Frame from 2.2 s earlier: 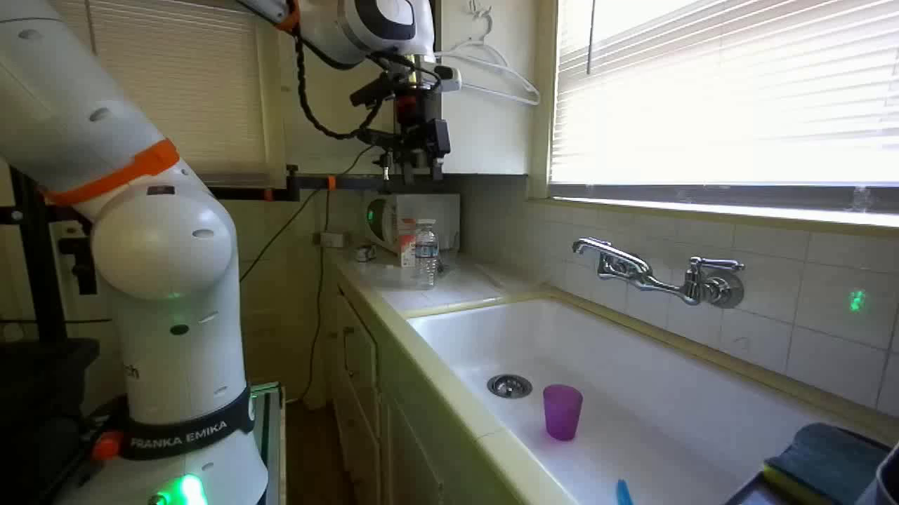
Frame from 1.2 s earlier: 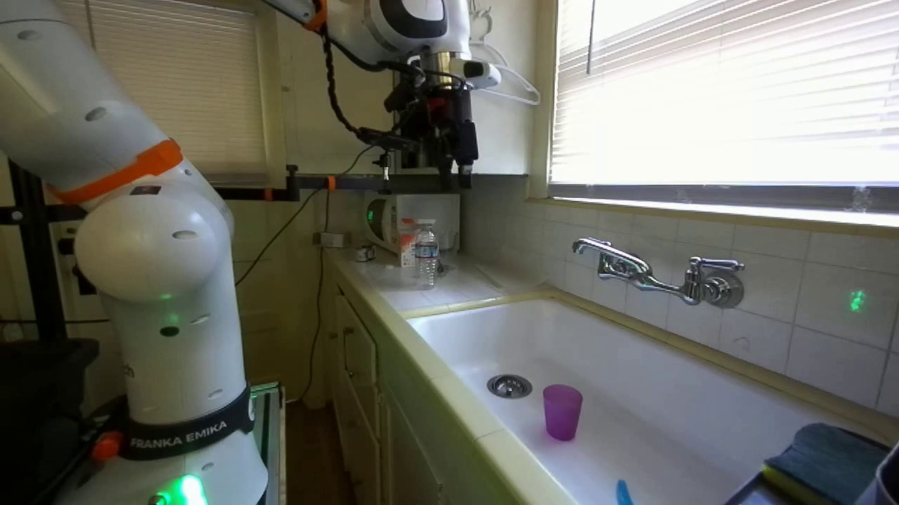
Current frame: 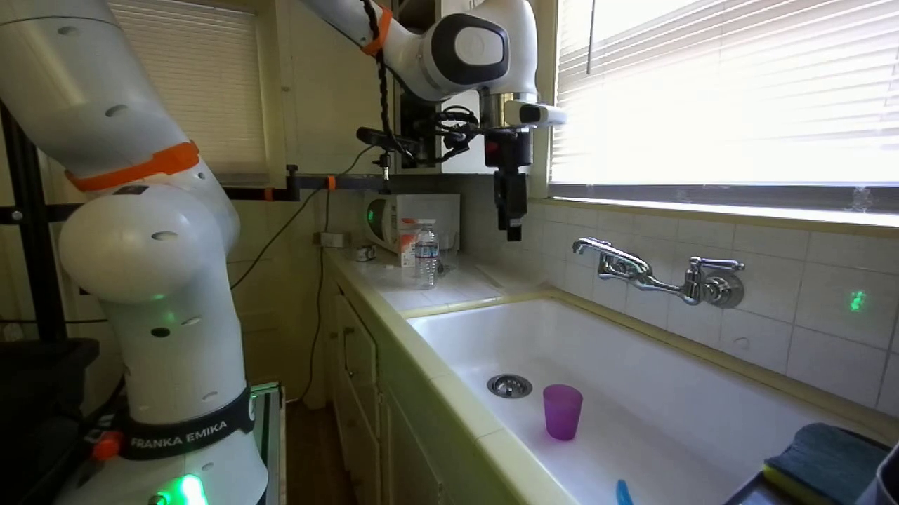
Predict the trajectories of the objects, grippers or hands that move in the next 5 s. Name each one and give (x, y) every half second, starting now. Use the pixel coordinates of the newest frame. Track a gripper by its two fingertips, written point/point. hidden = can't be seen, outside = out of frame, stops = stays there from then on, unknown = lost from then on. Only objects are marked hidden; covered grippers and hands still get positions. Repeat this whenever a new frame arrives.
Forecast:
purple plastic cup: (562, 412) (562, 412) (562, 412) (562, 412) (562, 412) (562, 412) (562, 412) (562, 412) (566, 412) (573, 412) (583, 410)
gripper: (515, 241)/(505, 231) (520, 289)/(511, 273) (548, 335)/(530, 318) (563, 363)/(540, 344) (569, 362)/(546, 344) (591, 383)/(565, 362) (591, 406)/(564, 383) (597, 416)/(569, 393) (592, 422)/(574, 407) (587, 416)/(584, 413) (602, 411)/(600, 410)

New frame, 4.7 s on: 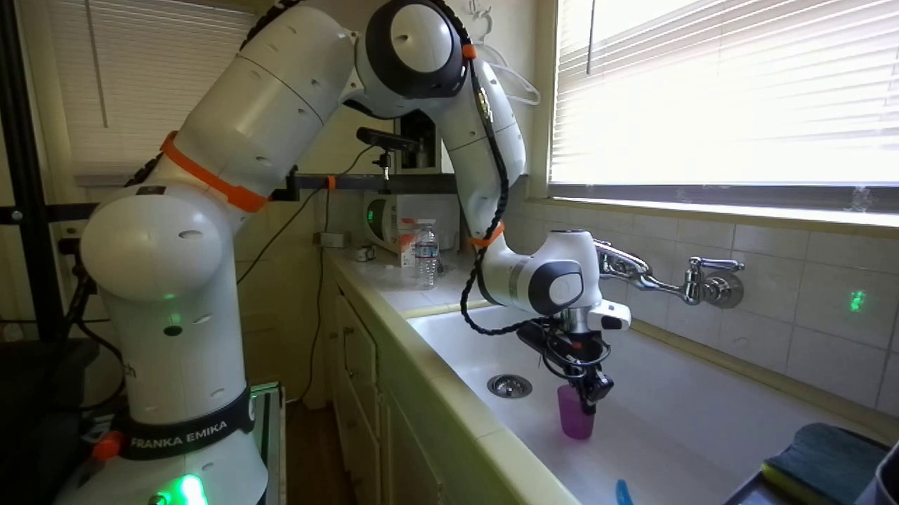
purple plastic cup: (576, 412) (590, 407) (604, 402) (617, 396) (625, 383) (633, 365) (637, 338) (650, 305) (656, 284) (657, 270) (658, 256)
gripper: (589, 412)/(587, 410) (617, 411)/(615, 410) (626, 395)/(623, 395) (633, 372)/(630, 374) (639, 357)/(637, 358) (646, 336)/(644, 338) (648, 309)/(646, 312) (658, 279)/(656, 282) (663, 251)/(661, 253) (663, 233)/(662, 235) (661, 231)/(660, 234)

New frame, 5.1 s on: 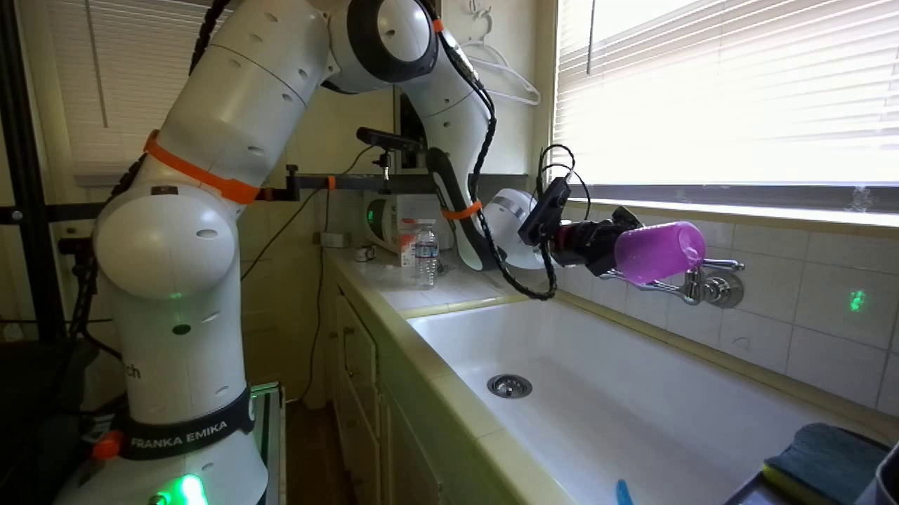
purple plastic cup: (659, 252) (652, 299) (643, 356) (624, 393) (603, 405) (592, 405) (597, 403) (582, 410) (586, 421) (595, 433) (603, 443)
gripper: (660, 232)/(659, 234) (659, 273)/(657, 275) (658, 327)/(656, 330) (639, 372)/(637, 374) (615, 394)/(613, 394) (602, 397)/(600, 396) (607, 405)/(606, 403) (591, 416)/(590, 414) (588, 427)/(588, 425) (606, 444)/(606, 442) (613, 455)/(607, 432)

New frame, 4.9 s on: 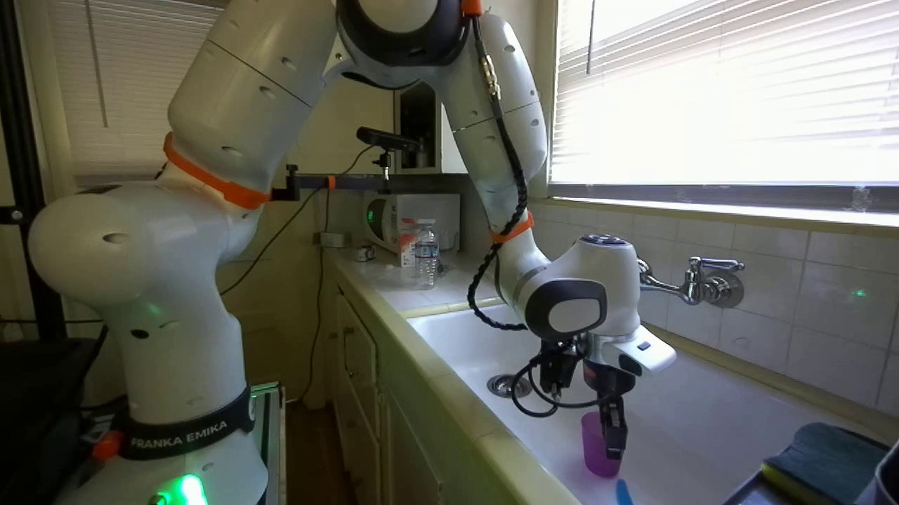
gripper: (612, 455)/(608, 435) (617, 440)/(606, 403) (627, 437)/(619, 399) (628, 439)/(621, 401) (658, 455)/(656, 414) (651, 464)/(653, 425) (650, 477)/(652, 438) (645, 483)/(647, 444) (631, 483)/(632, 444) (620, 476)/(621, 438) (618, 469)/(619, 447)

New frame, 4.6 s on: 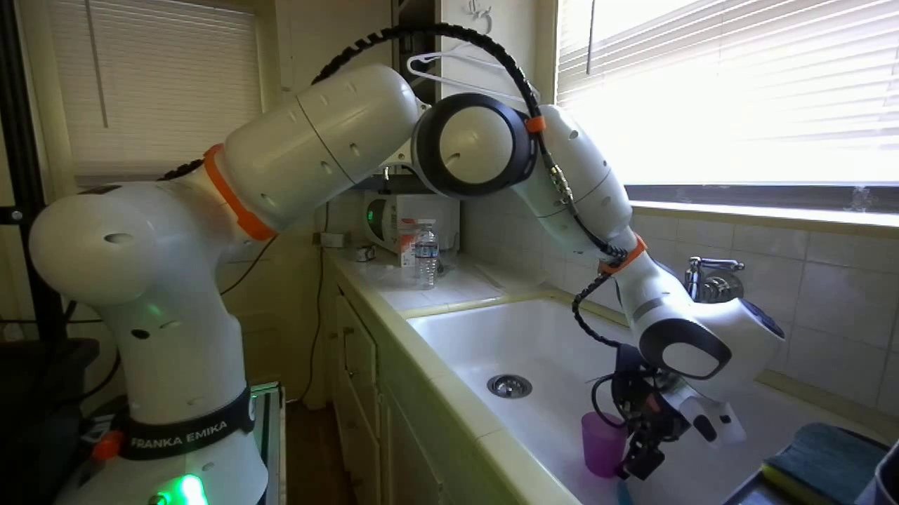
purple plastic cup: (604, 443) (602, 440) (600, 436) (600, 436) (596, 433) (588, 427) (582, 426) (576, 425) (571, 426) stops
gripper: (619, 475)/(620, 437) (619, 466)/(620, 449) (628, 471)/(628, 449) (630, 475)/(629, 436) (609, 460)/(609, 423) (601, 451)/(600, 432) (600, 445)/(599, 437) (601, 446)/(597, 416) (598, 451)/(589, 411) (599, 457)/(590, 417) (584, 448)/(576, 409)

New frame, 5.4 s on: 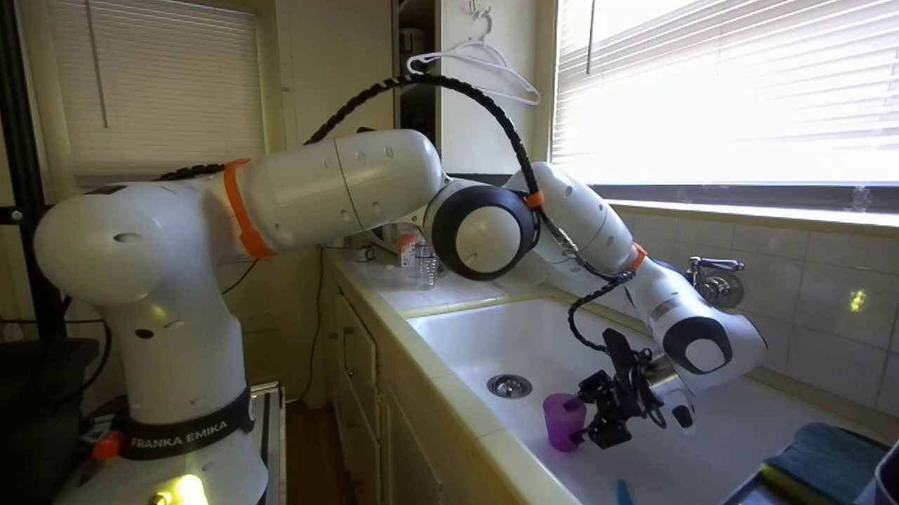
purple plastic cup: (565, 422) (575, 422) (583, 424) (576, 424) (570, 424) (567, 424) (562, 424) (563, 423) (570, 418) (576, 413) (604, 422)
gripper: (572, 441)/(565, 412) (585, 442)/(577, 413) (636, 457)/(620, 431) (650, 465)/(632, 437) (628, 453)/(609, 420) (600, 444)/(583, 411) (582, 441)/(568, 407) (569, 444)/(558, 412) (558, 437)/(550, 410) (574, 430)/(565, 403) (616, 443)/(603, 417)

